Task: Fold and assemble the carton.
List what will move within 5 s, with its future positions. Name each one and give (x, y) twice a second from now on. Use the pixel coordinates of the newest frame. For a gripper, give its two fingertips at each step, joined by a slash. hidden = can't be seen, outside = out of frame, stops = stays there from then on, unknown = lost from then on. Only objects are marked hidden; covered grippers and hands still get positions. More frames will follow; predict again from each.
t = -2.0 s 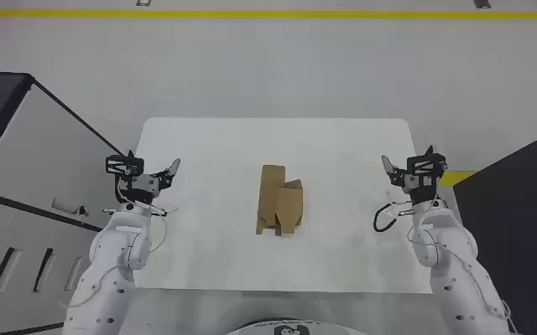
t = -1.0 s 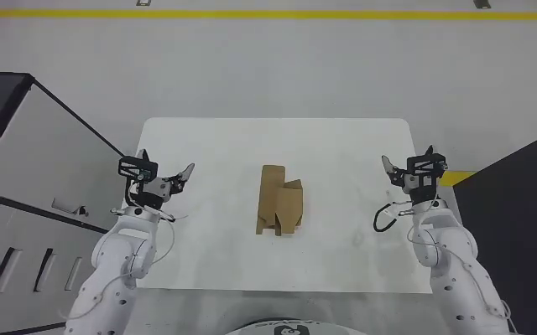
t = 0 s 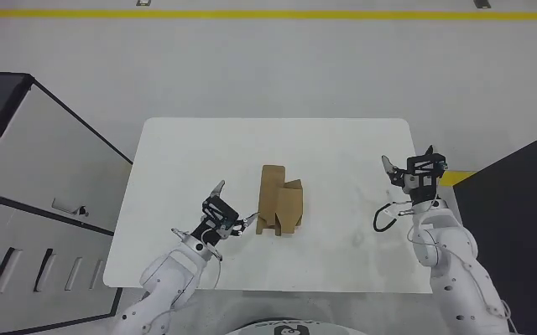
brown cardboard carton: (279, 201) (279, 201) (279, 201) (279, 201) (279, 201) (279, 201) (279, 200) (277, 194) stops
robot's left gripper: (218, 179)/(259, 214) (230, 185)/(268, 221) (240, 193)/(273, 227) (248, 199)/(278, 235) (258, 204)/(281, 232) (262, 207)/(279, 228) (267, 206)/(278, 220) (264, 201)/(272, 209) (262, 199)/(271, 208) (258, 197)/(267, 205) (257, 196)/(269, 207)

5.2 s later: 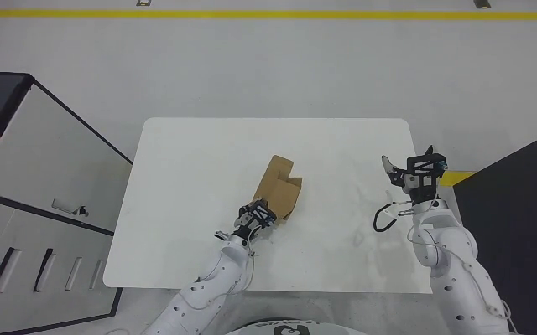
brown cardboard carton: (276, 190) (282, 191) (290, 193) (298, 191) (301, 190) (299, 183) (299, 180) (301, 183) (301, 186) (298, 195) (301, 198)
robot's left gripper: (256, 196)/(267, 205) (262, 195)/(263, 195) (271, 191)/(272, 192) (281, 187)/(281, 187) (281, 187)/(281, 187) (276, 181)/(276, 181) (277, 174)/(278, 174) (278, 174)/(278, 175) (276, 175)/(277, 176) (275, 182)/(275, 182) (279, 188)/(279, 188)
robot's right gripper: (378, 158)/(433, 150) (378, 158)/(433, 150) (378, 158)/(433, 150) (378, 158)/(433, 150) (378, 158)/(433, 150) (378, 158)/(433, 150) (378, 158)/(433, 150) (366, 169)/(412, 149) (359, 193)/(387, 164) (365, 196)/(372, 171) (360, 197)/(350, 189)

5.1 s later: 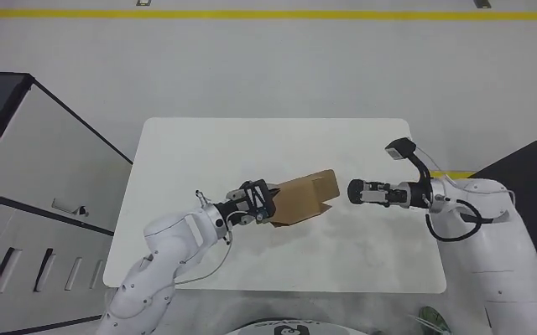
brown cardboard carton: (301, 198) (303, 203) (306, 205) (306, 204) (306, 203) (306, 203) (306, 203) (307, 204) (309, 202) (313, 198) (316, 193)
robot's left gripper: (278, 186)/(278, 187) (283, 191)/(283, 192) (286, 192)/(286, 192) (287, 189)/(287, 190) (287, 188)/(287, 189) (288, 189)/(289, 190) (288, 189)/(288, 190) (287, 190)/(288, 190) (288, 187)/(290, 195) (261, 158)/(286, 211) (257, 156)/(284, 210)
robot's right gripper: (361, 198)/(349, 192) (359, 197)/(340, 198) (353, 195)/(333, 201) (339, 201)/(328, 205) (328, 203)/(323, 205) (321, 204)/(318, 204) (316, 205)/(314, 204) (312, 205)/(312, 205) (313, 204)/(313, 204) (323, 197)/(323, 197) (327, 193)/(326, 193)

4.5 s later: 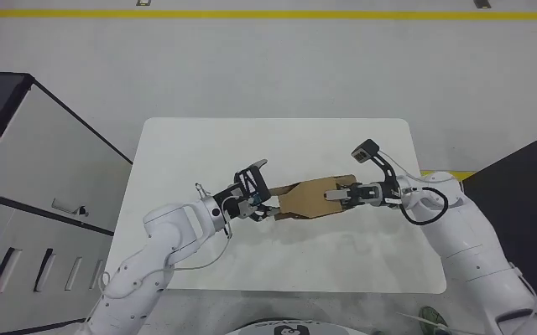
brown cardboard carton: (313, 198) (316, 193) (314, 194) (312, 192) (308, 189) (307, 189) (307, 189) (307, 189) (311, 188) (315, 184) (313, 191)
robot's left gripper: (261, 158)/(286, 211) (257, 156)/(284, 210) (267, 159)/(293, 215) (269, 160)/(295, 216) (270, 157)/(297, 212) (268, 156)/(297, 209) (271, 161)/(300, 216) (275, 160)/(303, 213) (258, 153)/(290, 204) (270, 170)/(283, 192) (285, 185)/(285, 186)
robot's right gripper: (323, 197)/(323, 197) (327, 193)/(326, 193) (324, 194)/(324, 194) (320, 188)/(320, 188) (316, 184)/(315, 184) (313, 184)/(313, 184) (315, 181)/(314, 181) (312, 182)/(312, 182) (320, 181)/(320, 182) (326, 178)/(326, 178) (324, 182)/(323, 183)

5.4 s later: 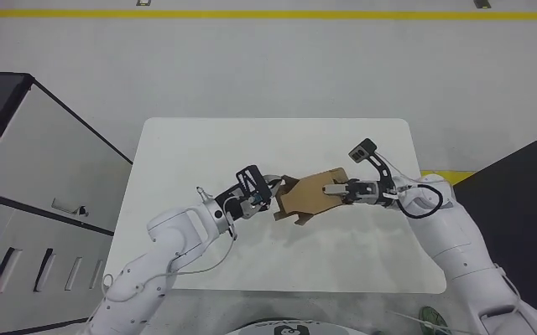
brown cardboard carton: (311, 196) (310, 200) (311, 200) (320, 190) (325, 183) (321, 186) (319, 189) (318, 191) (318, 191) (325, 185) (331, 175)
robot's left gripper: (281, 179)/(281, 179) (280, 177)/(280, 178) (287, 181)/(287, 181) (274, 174)/(274, 174) (277, 186)/(277, 187) (289, 192)/(289, 193) (294, 196)/(294, 196) (298, 197)/(298, 197) (299, 194)/(299, 195) (296, 190)/(297, 191) (292, 187)/(292, 188)
robot's right gripper: (321, 192)/(321, 192) (319, 199)/(319, 199) (318, 202)/(318, 202) (332, 188)/(332, 188) (343, 180)/(342, 180) (335, 186)/(335, 186) (330, 188)/(330, 188) (326, 187)/(325, 187) (324, 186)/(324, 187) (333, 181)/(332, 181) (342, 172)/(341, 172)

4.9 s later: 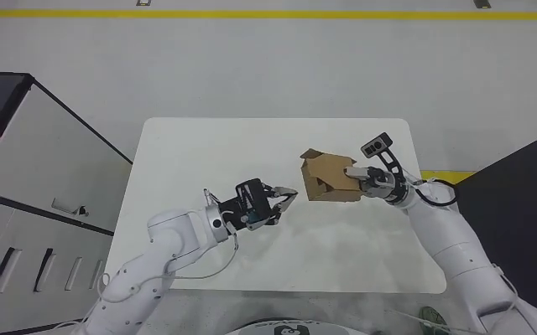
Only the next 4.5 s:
brown cardboard carton: (331, 177) (331, 170) (322, 171) (321, 175) (321, 178) (321, 182) (324, 180) (327, 177) (331, 175) (328, 179)
robot's left gripper: (297, 191)/(297, 192) (292, 186)/(292, 186) (298, 189)/(298, 189) (298, 186)/(298, 187) (305, 193)/(305, 193) (303, 191)/(303, 191) (306, 190)/(306, 190) (310, 191)/(310, 191) (295, 173)/(296, 173) (291, 164)/(292, 164)
robot's right gripper: (341, 173)/(341, 174) (338, 167)/(338, 167) (328, 166)/(328, 166) (327, 177)/(327, 177) (326, 181)/(325, 182) (327, 180)/(326, 180) (327, 179)/(327, 179) (327, 178)/(327, 178) (341, 170)/(340, 171) (338, 169)/(337, 169)

